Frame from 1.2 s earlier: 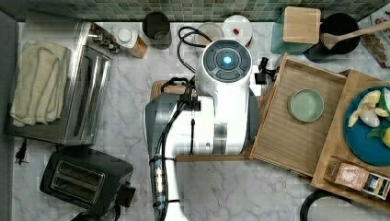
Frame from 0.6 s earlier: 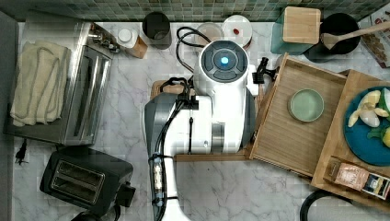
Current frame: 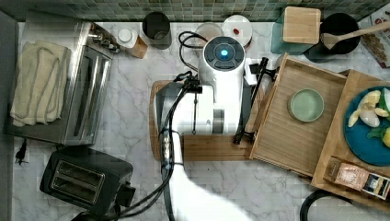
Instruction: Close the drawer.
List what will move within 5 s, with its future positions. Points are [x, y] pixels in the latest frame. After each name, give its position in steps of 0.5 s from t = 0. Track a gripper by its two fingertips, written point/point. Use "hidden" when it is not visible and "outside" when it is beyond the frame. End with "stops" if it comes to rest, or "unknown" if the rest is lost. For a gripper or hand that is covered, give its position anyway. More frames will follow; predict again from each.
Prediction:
wooden drawer with black handle: [299, 115] [299, 115] [299, 115] [299, 115] [299, 115] [301, 116] [305, 118] [313, 120] [330, 126] [351, 133] [355, 135]
small green bowl: [306, 105] [306, 105] [306, 105] [306, 105] [306, 105] [308, 106] [312, 107] [320, 110] [327, 112] hidden hidden
gripper: [215, 98]/[211, 95] [219, 92]/[215, 90] [228, 91]/[224, 89] [235, 84]/[231, 82] [242, 91]/[237, 89] [253, 93]/[248, 91] [257, 94]/[252, 92] [263, 95]/[258, 94] [284, 102]/[279, 101] [309, 112]/[304, 110] [313, 113]/[308, 111]

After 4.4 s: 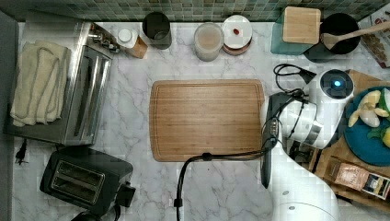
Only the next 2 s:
wooden drawer with black handle: [350, 133] [354, 134] [358, 136] stops
gripper: [305, 110]/[301, 109] [313, 113]/[308, 111] stops

